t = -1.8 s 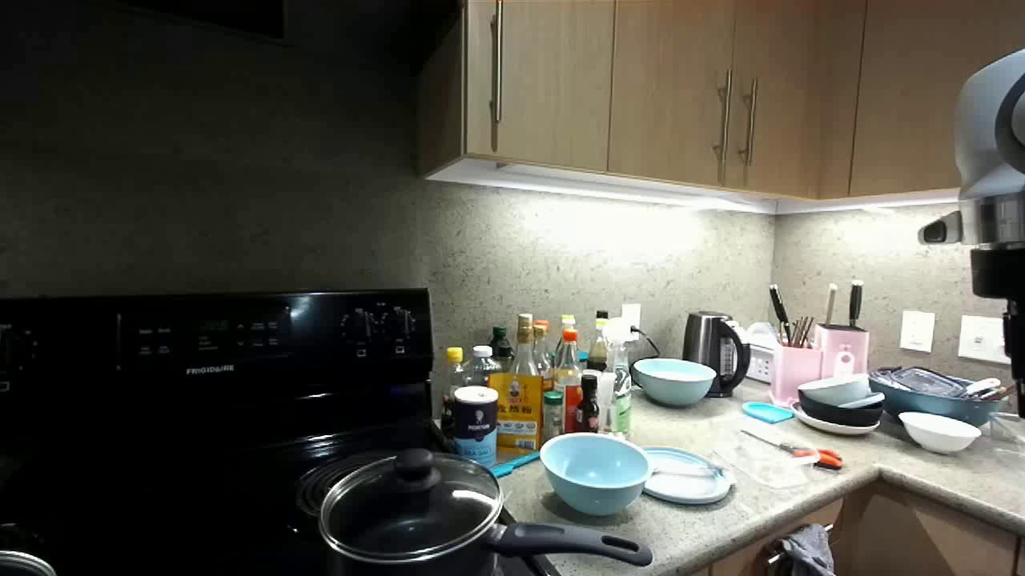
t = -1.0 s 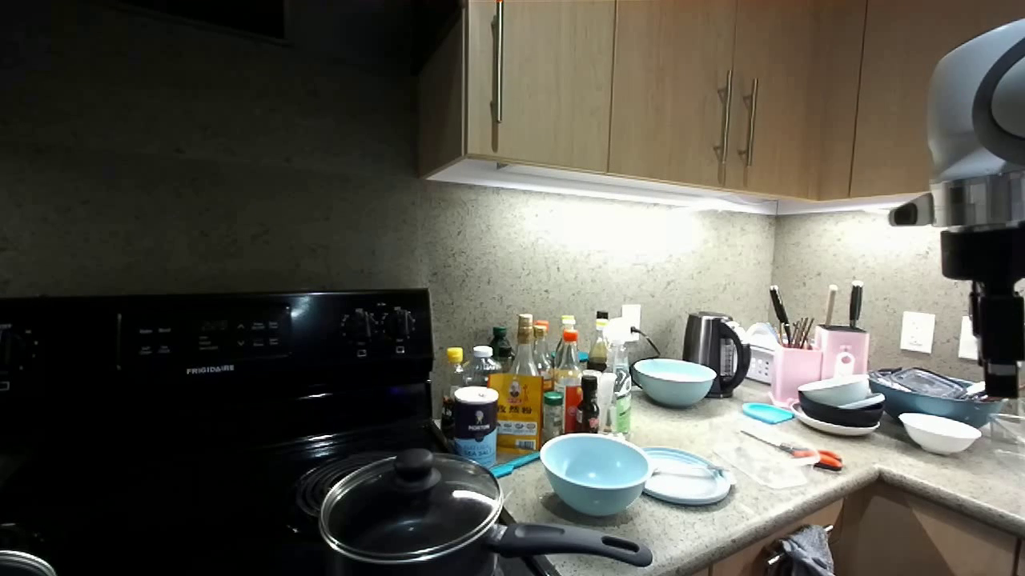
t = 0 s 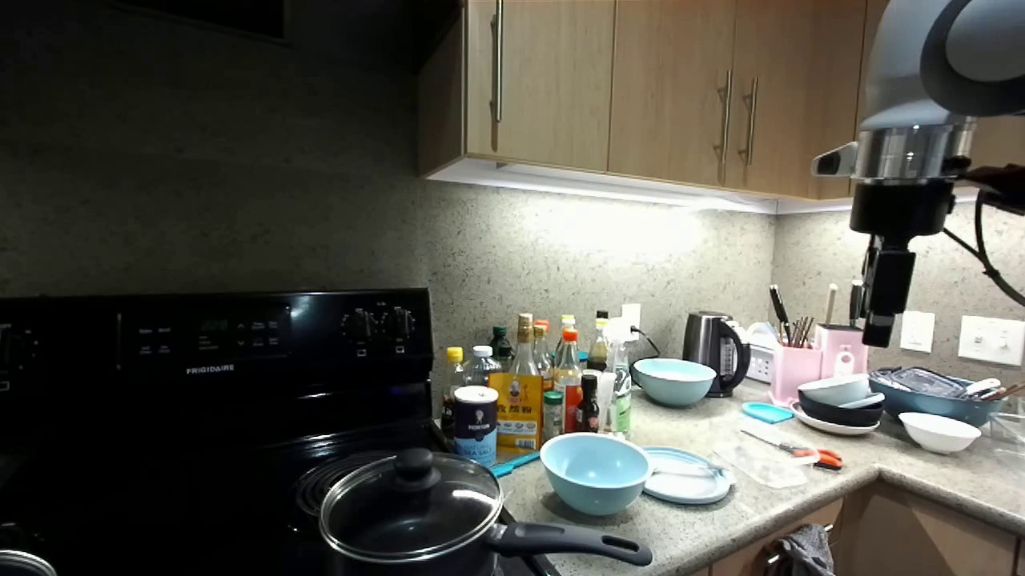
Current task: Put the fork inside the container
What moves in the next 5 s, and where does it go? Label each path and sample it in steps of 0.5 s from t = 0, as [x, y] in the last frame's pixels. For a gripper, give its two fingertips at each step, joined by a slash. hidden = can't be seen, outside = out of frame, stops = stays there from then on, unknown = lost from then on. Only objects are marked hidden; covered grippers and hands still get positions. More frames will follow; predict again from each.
gripper: [874, 319]/[878, 345] [810, 330]/[790, 345] [803, 333]/[780, 348] [789, 362]/[767, 374] [769, 385]/[751, 398] [765, 383]/[746, 396] [755, 405]/[735, 416] [749, 421]/[728, 431] [738, 425]/[732, 439] [733, 433]/[729, 446] [699, 437]/[700, 453]

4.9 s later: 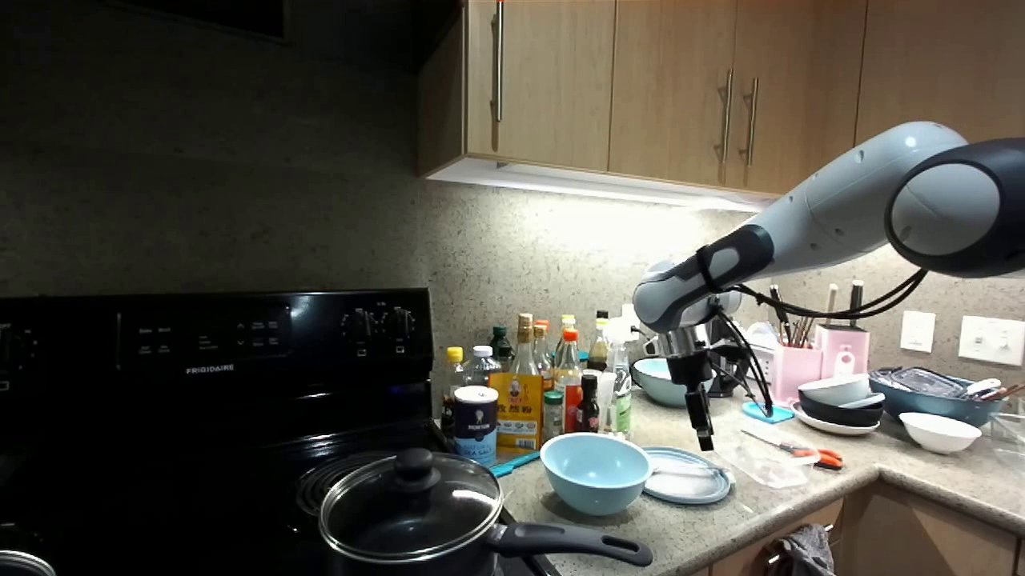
silver fork: [684, 472] [684, 471] [684, 471] [682, 469] [680, 466] [678, 464] [677, 445] [707, 429] [731, 432] [753, 439] [757, 443]
gripper: [710, 436]/[708, 450] [688, 445]/[689, 461] [687, 453]/[694, 470] [689, 461]/[700, 477] [689, 462]/[695, 470] [695, 465]/[696, 467] [697, 450]/[697, 452] [732, 429]/[731, 431] [786, 443]/[783, 445] [784, 445]/[782, 447] [801, 432]/[796, 433]

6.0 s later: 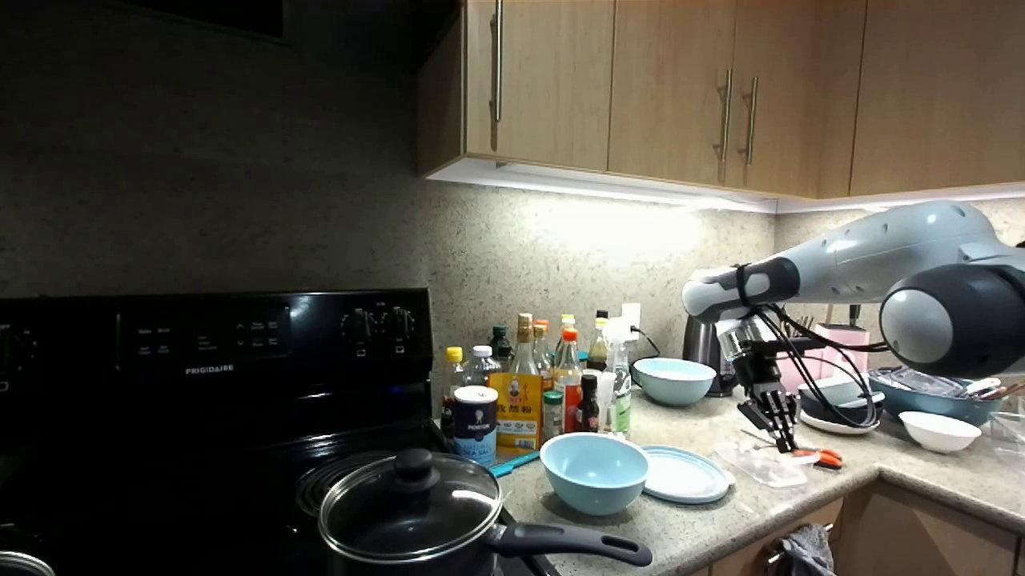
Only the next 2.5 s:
gripper: [794, 453]/[789, 454] [794, 451]/[777, 454] [797, 442]/[761, 449] stops

